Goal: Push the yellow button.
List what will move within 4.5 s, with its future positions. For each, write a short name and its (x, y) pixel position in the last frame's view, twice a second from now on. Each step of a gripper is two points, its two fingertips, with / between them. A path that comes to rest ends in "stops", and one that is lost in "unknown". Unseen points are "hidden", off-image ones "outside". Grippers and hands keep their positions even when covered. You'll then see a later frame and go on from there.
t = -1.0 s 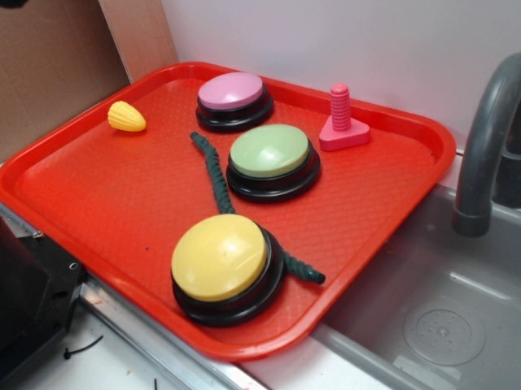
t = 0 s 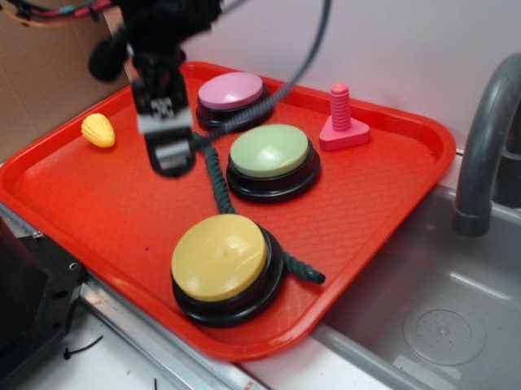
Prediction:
yellow button with black base: (227, 269) (227, 269) (227, 269) (227, 269) (227, 269) (237, 268) (255, 266) (269, 265) stops
dark green rope: (238, 216) (238, 216) (238, 216) (238, 216) (238, 216) (242, 215) (249, 213) (254, 211) stops
robot's right gripper: (174, 105)/(185, 155) (206, 206)/(206, 259) (219, 215)/(217, 275) (223, 230)/(219, 288) (217, 186)/(213, 249) (192, 235)/(186, 309) (204, 253)/(199, 321) (219, 230)/(214, 295) (218, 175)/(216, 240) (218, 163)/(216, 225)

